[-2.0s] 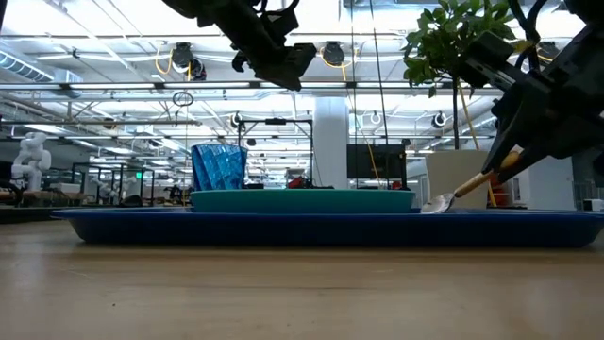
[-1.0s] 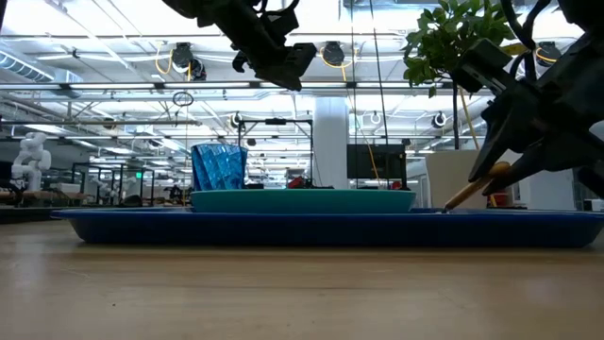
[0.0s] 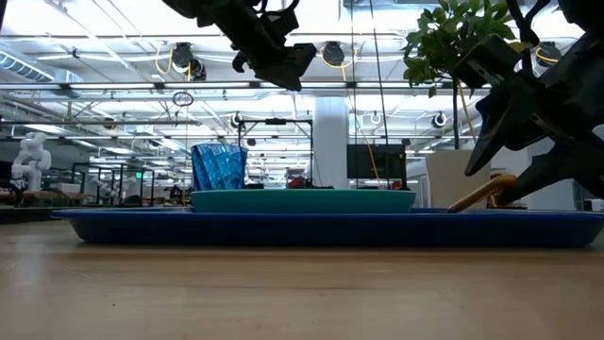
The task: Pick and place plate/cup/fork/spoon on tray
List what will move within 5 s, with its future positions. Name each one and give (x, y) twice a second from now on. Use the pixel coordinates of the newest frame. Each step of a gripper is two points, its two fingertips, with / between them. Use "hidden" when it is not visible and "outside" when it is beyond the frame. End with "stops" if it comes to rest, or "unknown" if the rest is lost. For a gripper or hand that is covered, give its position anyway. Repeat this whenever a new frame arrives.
wooden-handled spoon: (464, 202) (461, 210) (457, 218) (457, 219) (457, 219) (455, 219) (453, 219) (447, 219) (442, 219) stops
robot's left gripper: (296, 88)/(301, 89) (296, 88)/(301, 89) (296, 88)/(301, 89) (297, 88)/(302, 88) (299, 85)/(304, 85) (304, 78)/(309, 79) stops
robot's right gripper: (475, 166)/(501, 189) (487, 169)/(514, 193) (507, 164)/(525, 190) (493, 139)/(496, 148) (485, 183)/(485, 183) (478, 199)/(478, 199) (465, 192)/(465, 192) (470, 219)/(470, 219) (459, 215)/(459, 215) (448, 212)/(448, 212) (459, 216)/(459, 216)

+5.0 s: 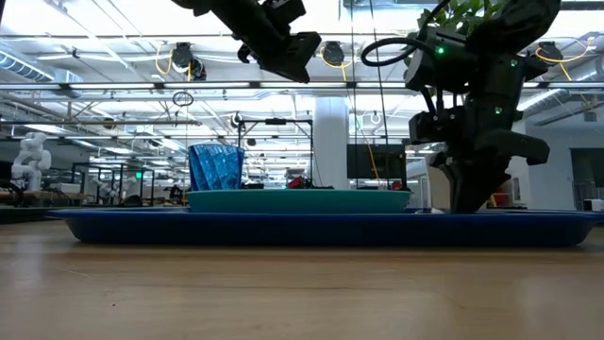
robot's right gripper: (459, 216)/(459, 216) (450, 214)/(450, 214) (440, 211)/(440, 211) (438, 210)/(438, 210) (433, 206)/(433, 206) (417, 183)/(417, 183) (413, 188)/(413, 188) (415, 193)/(415, 193) (410, 191)/(410, 191) (410, 194)/(410, 194) (414, 198)/(414, 198)

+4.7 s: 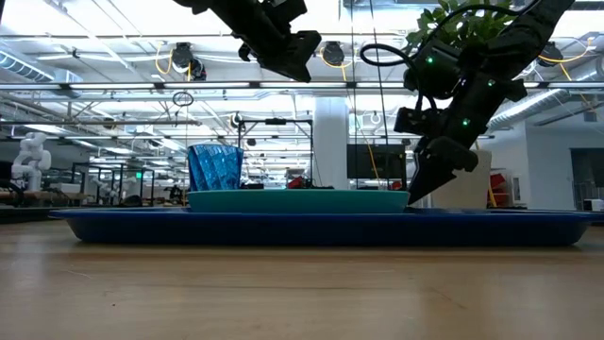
robot's left gripper: (305, 79)/(310, 80) (305, 79)/(310, 80) (305, 79)/(310, 80) (305, 79)/(310, 79) (306, 77)/(311, 78) (307, 76)/(312, 77) (307, 76)/(312, 77) (307, 76)/(312, 77) (308, 75)/(312, 76) (308, 75)/(312, 76) (290, 77)/(295, 79)
robot's right gripper: (410, 195)/(410, 195) (409, 197)/(409, 197) (418, 201)/(418, 201) (433, 179)/(433, 179) (463, 207)/(463, 207) (462, 207)/(462, 207) (465, 202)/(465, 202) (475, 217)/(475, 217) (468, 211)/(468, 211) (476, 173)/(476, 173) (497, 172)/(497, 172)

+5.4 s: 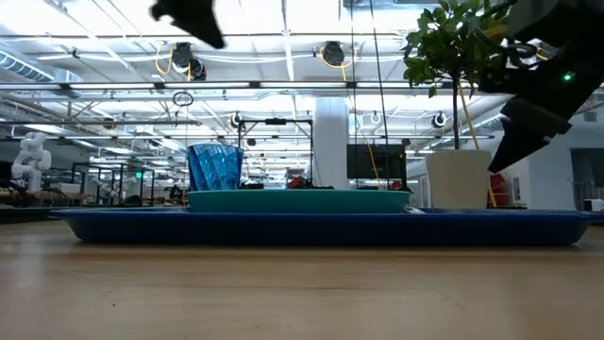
robot's left gripper: (225, 49)/(230, 49) (150, 93)/(153, 94) (85, 142)/(89, 143) (78, 178)/(83, 178) (77, 189)/(81, 190) (105, 183)/(109, 182) (108, 182)/(114, 181) (115, 182)/(120, 181) stops
robot's right gripper: (491, 159)/(491, 159) (522, 166)/(523, 166) (528, 180)/(536, 180) (526, 197)/(540, 204) (534, 218)/(546, 227) (548, 225)/(552, 228) (541, 183)/(541, 183) (514, 180)/(525, 190) (509, 200)/(522, 208) (503, 201)/(515, 208) (497, 198)/(508, 206)

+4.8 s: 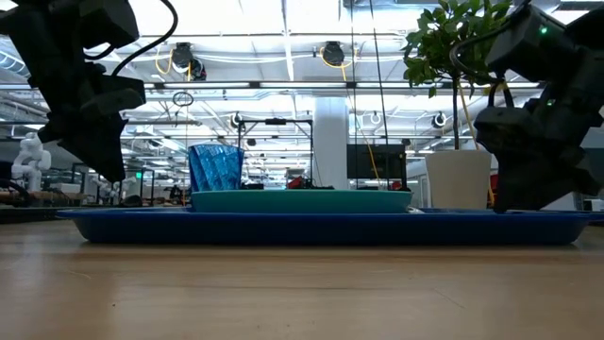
wooden-handled spoon: (426, 219) (419, 219) (413, 218) stops
dark blue tray: (328, 227) (319, 227) (311, 227) stops
teal plate: (301, 205) (294, 205) (288, 205) stops
robot's left gripper: (118, 181)/(123, 180) (118, 181)/(123, 180) (118, 181)/(123, 180) (135, 155)/(138, 153) (151, 56)/(152, 53) (133, 71)/(133, 71) (127, 81)/(127, 81) (121, 81)/(121, 81) (94, 27)/(93, 27) (108, 55)/(108, 55) (133, 78)/(133, 78)
robot's right gripper: (500, 200)/(512, 207) (489, 193)/(500, 201) (491, 191)/(502, 200) (476, 133)/(483, 148) (465, 50)/(463, 54) (485, 40)/(485, 40) (478, 50)/(478, 50) (483, 53)/(483, 53) (483, 58)/(483, 58) (485, 56)/(485, 56) (485, 65)/(485, 65)

